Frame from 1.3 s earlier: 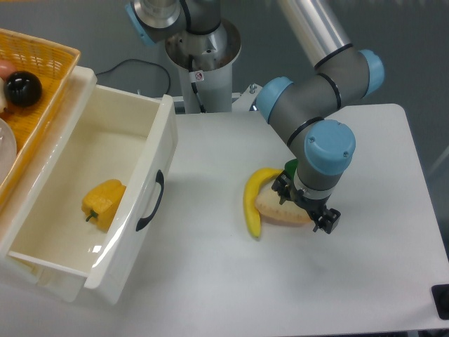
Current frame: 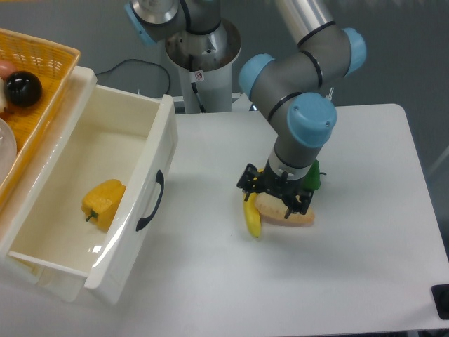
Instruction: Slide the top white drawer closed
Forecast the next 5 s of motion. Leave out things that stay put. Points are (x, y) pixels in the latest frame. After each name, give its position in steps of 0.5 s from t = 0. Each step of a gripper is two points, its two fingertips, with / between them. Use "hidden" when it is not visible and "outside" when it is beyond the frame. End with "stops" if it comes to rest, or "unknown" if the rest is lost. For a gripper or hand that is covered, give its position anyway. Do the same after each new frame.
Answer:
white drawer with black handle: (95, 191) (95, 191) (95, 191) (95, 191) (95, 191) (93, 191) (85, 189) (76, 188) (65, 186) (56, 183) (46, 181)
yellow bell pepper: (105, 204) (105, 204) (105, 204) (105, 204) (105, 204) (102, 203) (95, 201) (87, 200) (77, 198) (67, 196) (57, 194)
gripper: (287, 212)/(251, 197) (244, 213)/(211, 197) (203, 207)/(185, 198) (191, 206)/(181, 200) (179, 206)/(170, 200) (174, 205)/(164, 199) (169, 202)/(159, 196) (155, 201)/(146, 195) (142, 200)/(133, 194) (134, 199)/(124, 192) (125, 197)/(116, 190)

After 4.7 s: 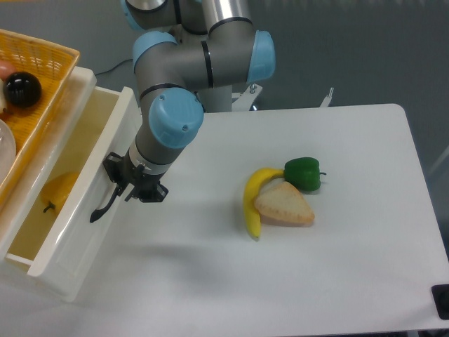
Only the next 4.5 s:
white drawer with black handle: (52, 183) (41, 180) (33, 178) (28, 177) stops
yellow bell pepper: (63, 195) (53, 193) hidden hidden hidden hidden hidden hidden hidden hidden
gripper: (130, 198)/(121, 192) (119, 196)/(110, 189) (111, 194)/(102, 187) (107, 192)/(97, 185) (104, 191)/(95, 184) (109, 193)/(98, 186) (141, 204)/(127, 196) (219, 206)/(198, 196) (278, 193)/(248, 179) (332, 174)/(294, 154)

